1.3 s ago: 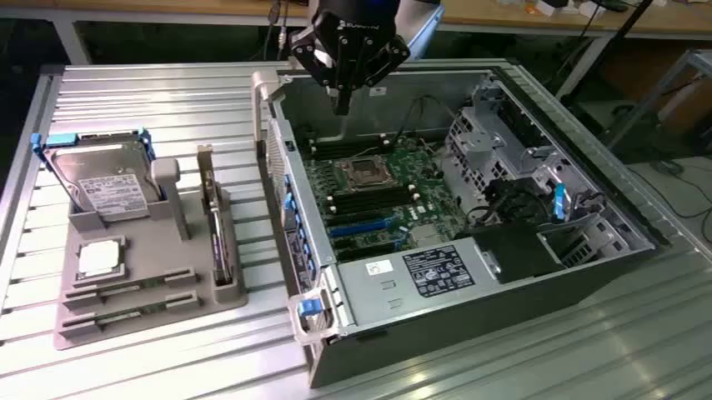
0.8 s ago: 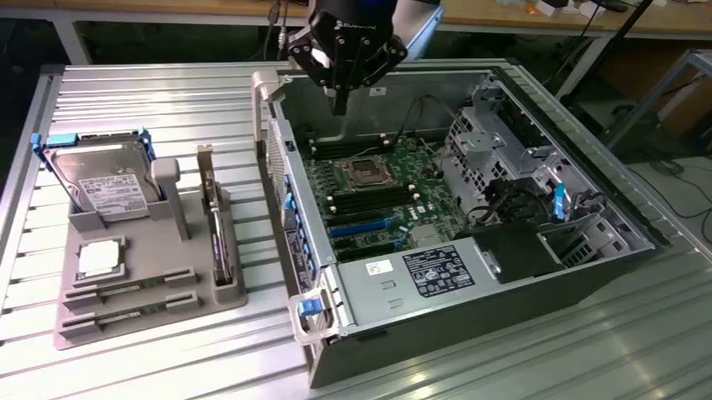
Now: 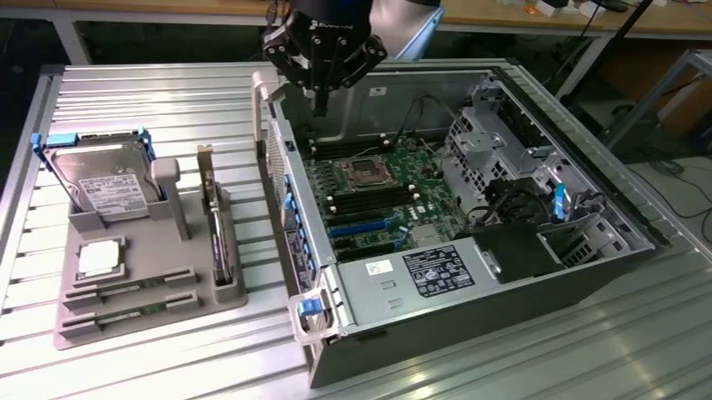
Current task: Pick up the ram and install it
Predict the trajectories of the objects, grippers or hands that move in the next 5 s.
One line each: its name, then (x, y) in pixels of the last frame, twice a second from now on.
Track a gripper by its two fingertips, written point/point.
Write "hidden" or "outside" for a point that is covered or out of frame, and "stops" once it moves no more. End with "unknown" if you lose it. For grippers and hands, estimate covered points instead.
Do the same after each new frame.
gripper: (310, 133)/(310, 134) (297, 134)/(297, 134) (286, 135)/(285, 135) (266, 136)/(266, 136) (253, 137)/(253, 137) (235, 138)/(234, 138) (215, 139)/(214, 139) (200, 140)/(199, 140) (182, 141)/(181, 141) (167, 142)/(166, 142) (153, 148)/(153, 148)

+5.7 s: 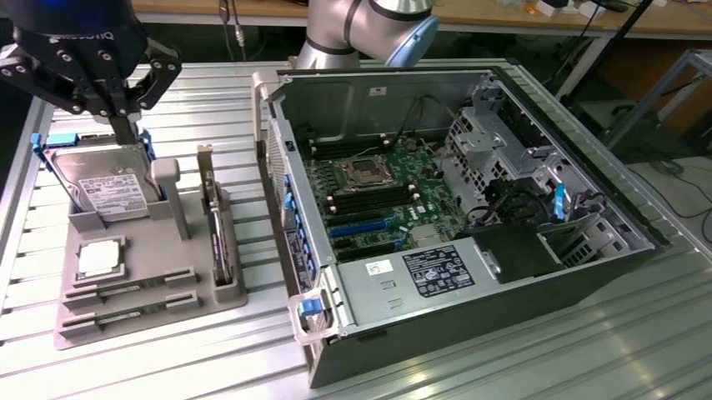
gripper: (133, 158)/(133, 158) (113, 166)/(113, 166) (98, 170)/(98, 170) (97, 171)/(96, 171) (97, 171)/(96, 171) (97, 171)/(96, 171) (96, 171)/(96, 171) stops

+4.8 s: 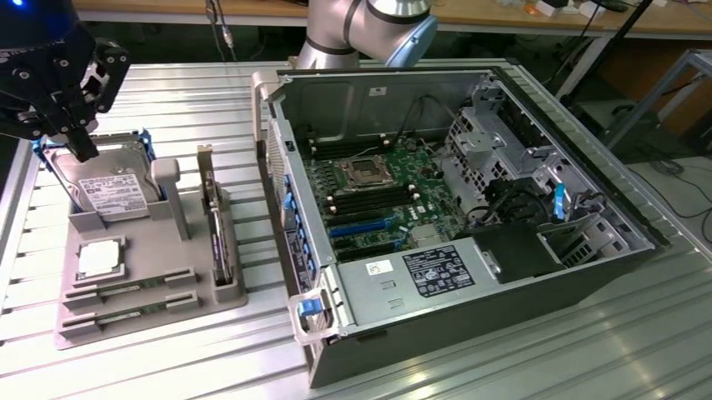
gripper: (92, 171)/(91, 171) (90, 171)/(89, 171) (89, 171)/(88, 172) (87, 172)/(87, 172) (86, 173)/(85, 173) (85, 173)/(85, 174) (84, 174)/(84, 174) (83, 174)/(83, 175) (84, 176)/(84, 176) (87, 182)/(87, 182) (90, 188)/(90, 188)

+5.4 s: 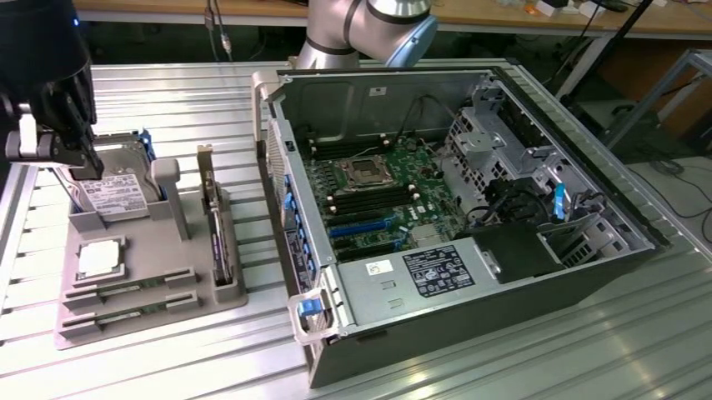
gripper: (92, 192)/(92, 193) (94, 197)/(94, 198) (96, 202)/(96, 202) (99, 208)/(99, 209) (102, 214)/(102, 214) (104, 222)/(104, 223) (105, 234)/(105, 234) (105, 243)/(105, 244) (105, 249)/(102, 267) (105, 250)/(101, 279) (106, 253)/(102, 283)

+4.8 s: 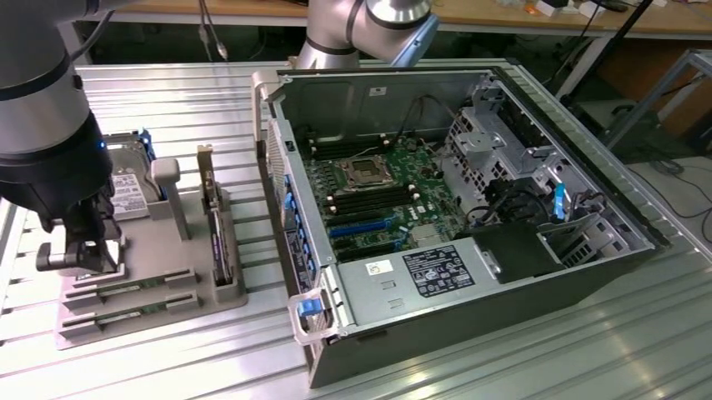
gripper: (105, 252)/(101, 281) (107, 256)/(103, 286) (109, 261)/(106, 290) (111, 267)/(107, 296) (111, 273)/(108, 302) (111, 280)/(110, 309) (111, 288)/(111, 317) (113, 295)/(114, 325) (116, 302)/(116, 331) (117, 307)/(118, 336) (119, 309)/(120, 338)

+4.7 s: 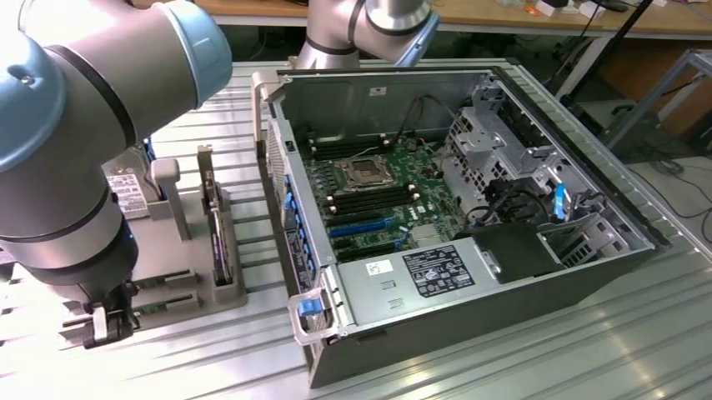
green RAM stick: (130, 313) (130, 313) (130, 313) (130, 313) (130, 313) (130, 313) (130, 313) (129, 310) (121, 300) (113, 290) (105, 280)
gripper: (118, 308)/(119, 337) (120, 310)/(121, 339) (122, 312)/(123, 341) (123, 311)/(124, 340) (123, 311)/(124, 340) (123, 315)/(124, 337) (123, 321)/(124, 331) (123, 324)/(124, 327) (120, 318)/(120, 322) (113, 306)/(113, 310) (106, 295)/(106, 298)

